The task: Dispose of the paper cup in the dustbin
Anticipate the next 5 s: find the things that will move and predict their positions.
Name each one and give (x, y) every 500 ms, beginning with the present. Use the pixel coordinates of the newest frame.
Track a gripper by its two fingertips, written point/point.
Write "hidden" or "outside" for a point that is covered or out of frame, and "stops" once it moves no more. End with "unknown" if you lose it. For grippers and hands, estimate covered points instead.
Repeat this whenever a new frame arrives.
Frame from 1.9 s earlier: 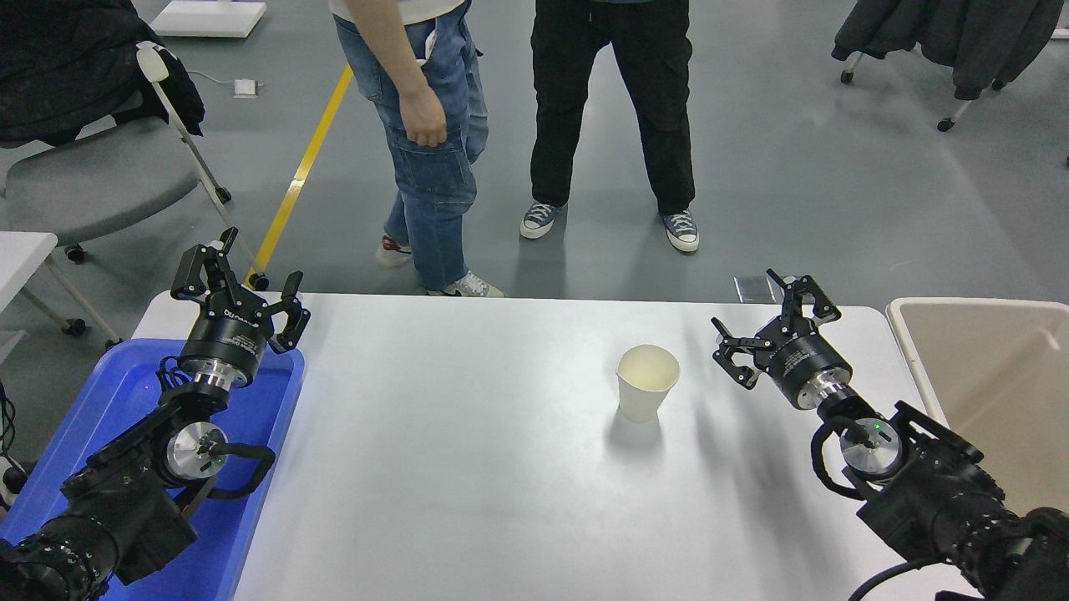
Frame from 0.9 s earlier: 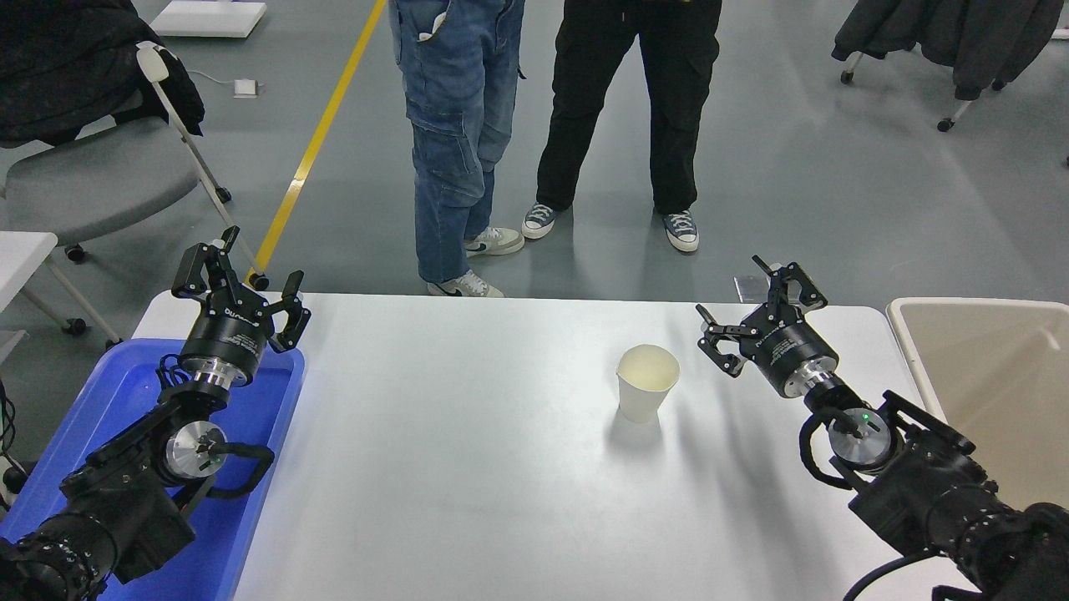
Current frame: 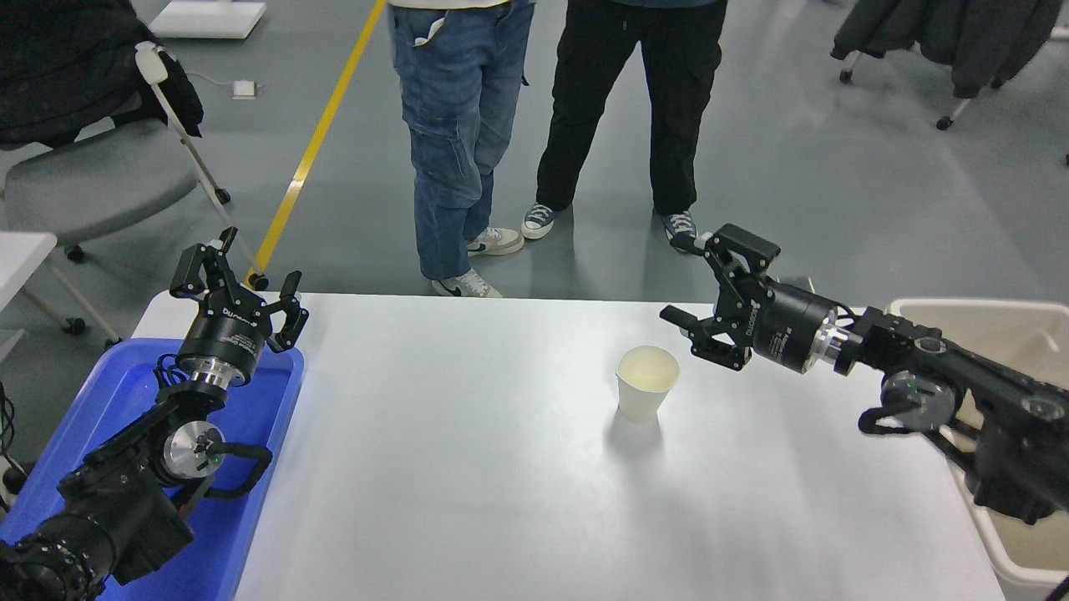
white paper cup: (646, 382) (646, 382) (646, 382) (646, 382) (646, 382) (646, 382) (649, 384) (646, 366) (669, 308) (728, 251) (863, 251)
robot's right gripper: (691, 225)/(667, 293) (634, 289)/(668, 327) (638, 361)/(690, 364) (639, 366)/(693, 361) (653, 371)/(708, 366) (648, 377)/(690, 374) (663, 374)/(664, 374) (658, 369)/(658, 369) (669, 323)/(669, 323) (721, 245)/(721, 245) (854, 248)/(854, 248)

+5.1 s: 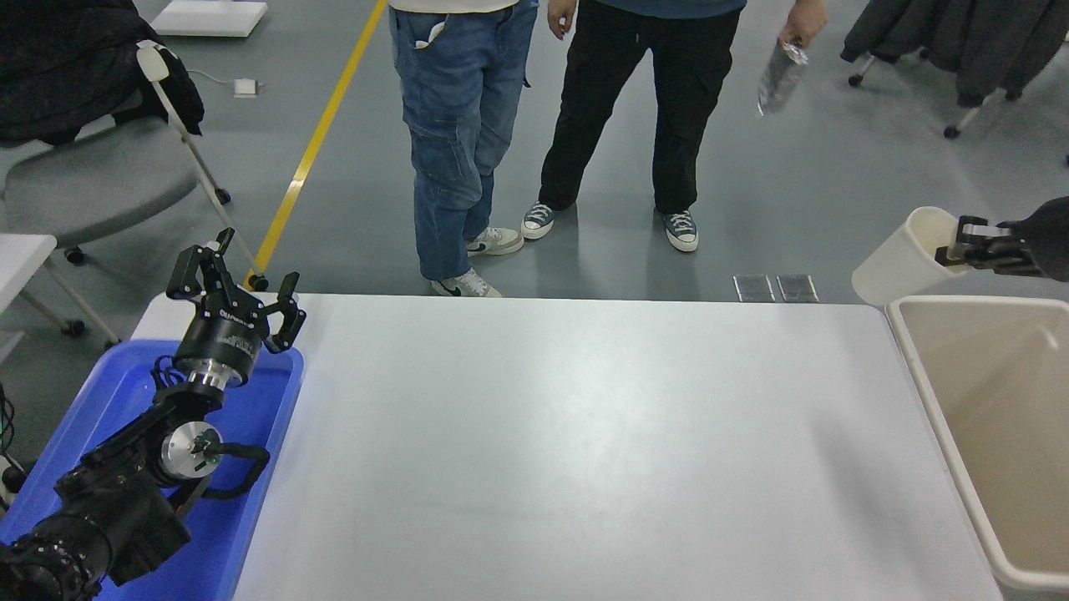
white paper cup: (909, 257) (1062, 292) hidden hidden (1060, 456) (1054, 496) hidden hidden hidden hidden hidden
robot's right gripper: (918, 256)/(918, 256) outside outside outside outside outside outside outside/(1030, 419) (941, 227)/(893, 285) (800, 204)/(757, 264) (750, 200)/(700, 254)

